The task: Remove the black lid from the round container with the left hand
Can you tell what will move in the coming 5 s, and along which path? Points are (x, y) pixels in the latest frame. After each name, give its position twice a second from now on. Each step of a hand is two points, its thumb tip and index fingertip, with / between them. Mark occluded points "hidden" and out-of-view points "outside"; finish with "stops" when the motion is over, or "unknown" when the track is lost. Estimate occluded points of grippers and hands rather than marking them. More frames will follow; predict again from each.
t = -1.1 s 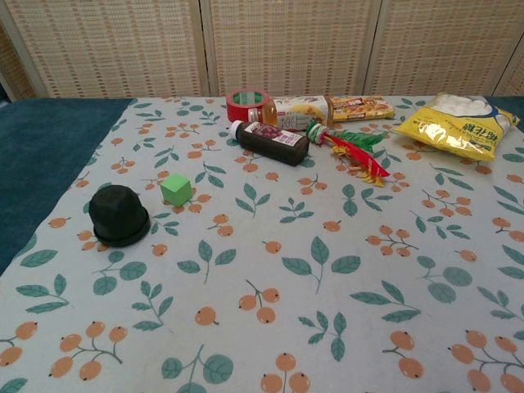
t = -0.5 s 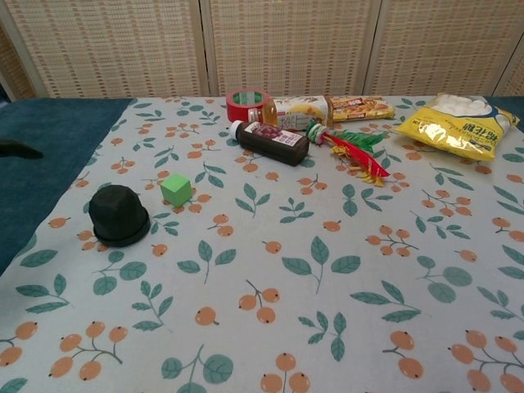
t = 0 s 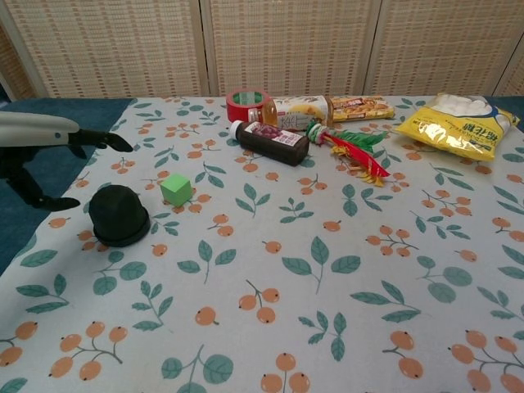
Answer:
black cup-shaped lid: (116, 213) (116, 213) (116, 213) (115, 213) (112, 215) (106, 210) (95, 171) (93, 105) (97, 123) (88, 150) (127, 111)
round black shallow container: (121, 225) (121, 225) (121, 225) (121, 225) (117, 227) (113, 222) (106, 180) (114, 117) (118, 136) (106, 162) (151, 124)
left robot hand: (79, 202)/(132, 150) (108, 217)/(161, 173) (106, 225)/(159, 188) (99, 230)/(148, 193) (96, 235)/(142, 206) (92, 231)/(135, 203) (85, 193)/(126, 156) (90, 134)/(130, 83) (94, 149)/(134, 103) (84, 173)/(120, 134) (119, 140)/(168, 87)

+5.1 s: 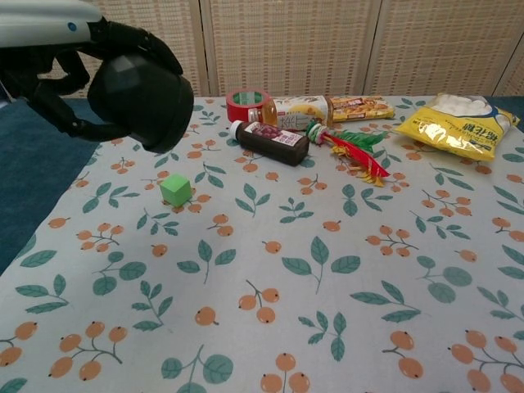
black cup-shaped lid: (137, 100) (86, 156) (89, 210) (91, 229) (99, 220) (100, 220) (100, 220) (99, 221) (97, 223) (96, 192) (51, 177)
round black shallow container: (164, 113) (101, 167) (98, 220) (99, 241) (105, 236) stops
left robot hand: (129, 130)/(181, 74) (79, 178)/(117, 142) (77, 229)/(122, 194) (78, 250)/(134, 207) (83, 238)/(142, 193) (78, 225)/(138, 177) (65, 211)/(124, 159) (66, 231)/(124, 174) (67, 228)/(116, 168) (67, 200)/(112, 134) (24, 186)/(61, 127)

